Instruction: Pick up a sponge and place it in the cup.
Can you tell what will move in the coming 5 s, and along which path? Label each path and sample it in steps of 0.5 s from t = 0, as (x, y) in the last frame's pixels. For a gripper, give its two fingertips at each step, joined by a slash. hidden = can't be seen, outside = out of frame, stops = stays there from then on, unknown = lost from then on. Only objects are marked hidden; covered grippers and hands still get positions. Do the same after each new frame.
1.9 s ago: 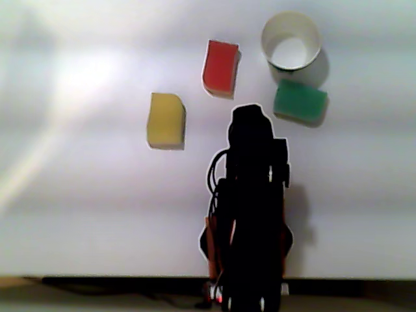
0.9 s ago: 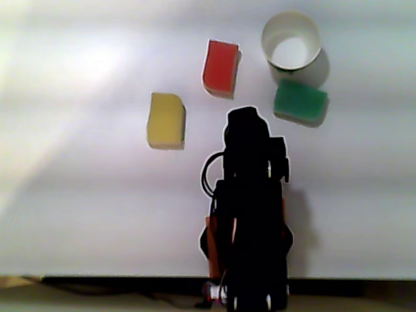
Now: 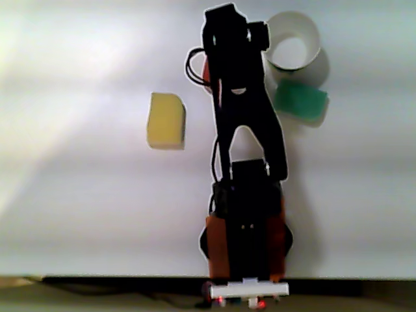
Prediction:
red sponge: (221, 68) hidden (233, 94) (237, 98) hidden hidden hidden (203, 73) (205, 73) (236, 19) (293, 13)
black robot gripper: (218, 55)/(240, 52) (210, 72)/(243, 68) (209, 89)/(242, 81) (214, 85)/(245, 79) (211, 86)/(240, 80) (206, 89)/(234, 83) (207, 80)/(228, 78) (209, 70)/(222, 72) (210, 68)/(224, 70) (247, 4)/(255, 10) (302, 0)/(315, 3)

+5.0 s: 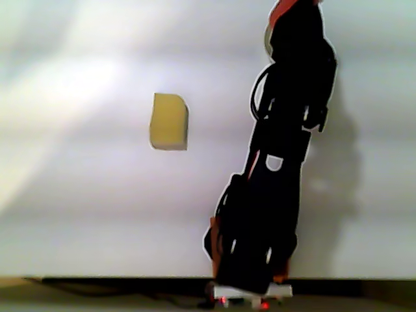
red sponge: (293, 13) (281, 5) hidden hidden hidden hidden hidden hidden hidden hidden (290, 50)
black robot gripper: (302, 0)/(315, 3) (292, 0)/(306, 0) (290, 0)/(310, 12) (257, 8)/(266, 13) (236, 49)/(242, 50) (238, 82)/(244, 83) (240, 107)/(246, 108) (243, 122)/(249, 122) stops

